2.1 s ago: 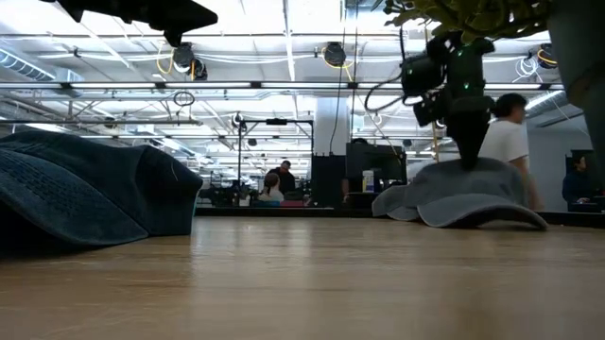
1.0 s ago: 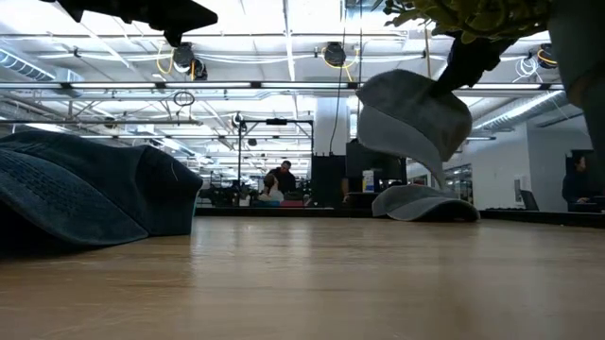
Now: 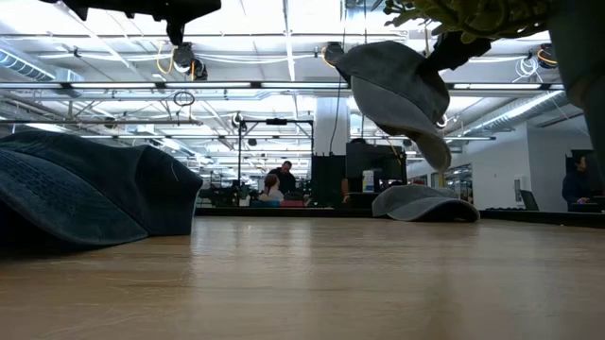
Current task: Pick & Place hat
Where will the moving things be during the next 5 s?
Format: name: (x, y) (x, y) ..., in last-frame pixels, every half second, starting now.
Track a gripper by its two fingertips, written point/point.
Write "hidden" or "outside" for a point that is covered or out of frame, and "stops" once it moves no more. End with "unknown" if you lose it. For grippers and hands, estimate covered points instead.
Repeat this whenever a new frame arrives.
gray baseball cap: (394, 97) (404, 89) (373, 102) (361, 96) (356, 89) (352, 81) (348, 80) (340, 80) (337, 79) (336, 79) (328, 75)
robot's left gripper: (222, 5)/(222, 1) (231, 11)/(231, 7) (282, 51)/(282, 36) (322, 59)/(323, 23) (343, 72)/(346, 40) (349, 68)/(352, 35) (351, 66)/(355, 33) (352, 61)/(355, 27) (355, 48)/(355, 13) (350, 43)/(350, 41) (348, 10)/(348, 9)
robot's right gripper: (417, 79)/(417, 79) (420, 68)/(420, 68) (393, 83)/(393, 83) (381, 67)/(381, 67) (375, 63)/(375, 63) (375, 62)/(375, 62) (371, 54)/(371, 54) (361, 63)/(361, 63) (360, 59)/(360, 59) (360, 59)/(360, 59) (367, 46)/(368, 45)

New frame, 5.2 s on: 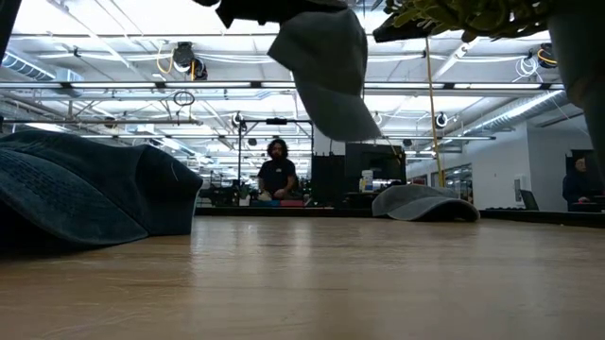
gray baseball cap: (324, 73) (322, 73) (321, 71) (296, 69) (281, 64) (254, 81) (264, 74) (278, 68) (278, 70) (271, 75) (239, 93)
robot's left gripper: (345, 7)/(345, 7) (341, 10)/(341, 10) (338, 1)/(338, 1) (314, 13)/(314, 13) (297, 14)/(297, 14) (275, 32)/(275, 31) (288, 14)/(287, 14) (296, 8)/(295, 8) (305, 3)/(305, 3) (283, 27)/(283, 27) (251, 45)/(250, 45)
robot's right gripper: (375, 45)/(377, 48) (406, 7)/(404, 14) (447, 8)/(447, 17) (464, 32)/(463, 43) (474, 25)/(467, 37) (470, 47)/(468, 56) (468, 52)/(470, 60) stops

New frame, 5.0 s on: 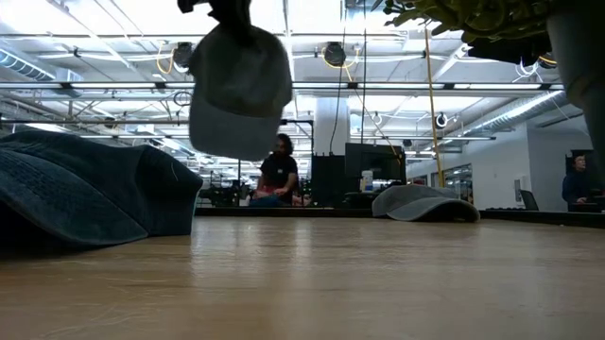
gray baseball cap: (239, 93) (184, 68) (141, 99) (137, 116) (130, 122) (132, 139) (135, 157) (139, 174) (140, 175) (141, 175) (146, 177)
robot's left gripper: (251, 45)/(250, 45) (193, 29)/(193, 29) (160, 60)/(160, 60) (149, 87)/(149, 87) (143, 82)/(142, 82) (140, 110)/(140, 110) (151, 110)/(147, 111) (168, 97)/(167, 100) (132, 110)/(135, 112) (126, 149)/(127, 149) (155, 189)/(156, 189)

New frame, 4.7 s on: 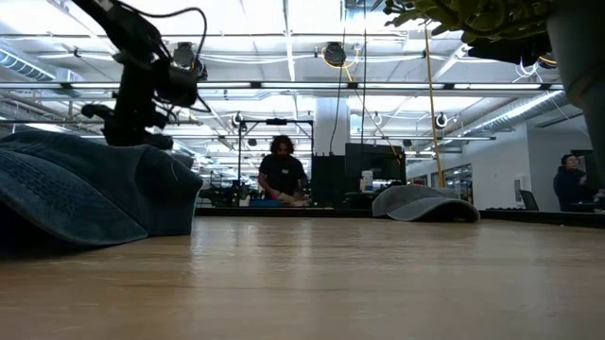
gray baseball cap: (142, 176) (151, 177) (163, 179) stops
teal cap: (151, 200) (158, 200) (166, 199) stops
robot's left gripper: (119, 166)/(120, 167) (164, 188)/(164, 189) (164, 156)/(164, 156) (153, 196)/(154, 196) (164, 179)/(164, 179) (205, 95)/(205, 95) (197, 29)/(203, 18) (198, 27)/(204, 12) stops
robot's right gripper: (468, 53)/(469, 60) (468, 53)/(469, 61) (468, 53)/(469, 61) (468, 53)/(469, 61) (468, 53)/(469, 61) (468, 53)/(469, 61) (468, 53)/(469, 61) (466, 26)/(466, 40) (458, 26)/(459, 40) (431, 122)/(433, 116) (423, 175)/(426, 174)

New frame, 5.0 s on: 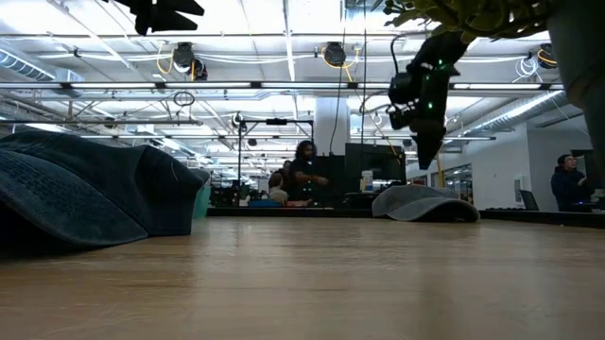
gray baseball cap: (424, 203) (424, 203) (426, 204) (431, 205) (426, 199) (430, 179) (451, 178) (457, 184) (441, 184) (428, 187) (419, 187)
robot's right gripper: (423, 175)/(426, 174) (419, 190)/(421, 188) (429, 201)/(431, 201) (431, 195)/(431, 195) (429, 185)/(429, 185) (431, 146)/(431, 146) (455, 148)/(455, 148) (469, 156)/(469, 156) (449, 154)/(449, 154) (434, 155)/(434, 155) (431, 151)/(431, 151)

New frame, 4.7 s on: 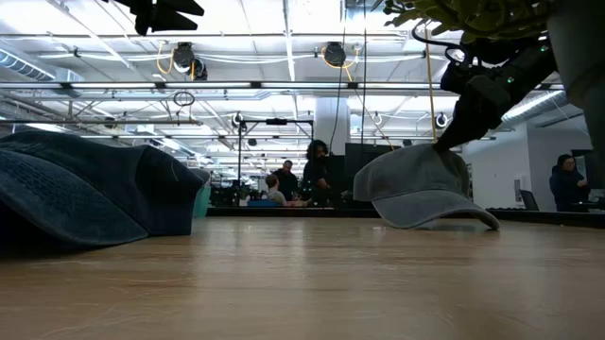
gray baseball cap: (422, 188) (416, 186) (411, 183) (404, 178) (397, 158) (399, 145) (400, 135) (400, 129) (400, 124) (398, 117) (393, 107)
robot's right gripper: (433, 154)/(433, 154) (429, 149)/(429, 149) (427, 146)/(427, 146) (421, 139)/(421, 139) (418, 121)/(418, 121) (420, 109)/(420, 109) (422, 101)/(422, 101) (423, 95)/(423, 95) (421, 88)/(421, 88) (421, 86)/(421, 86) (418, 78)/(418, 78)

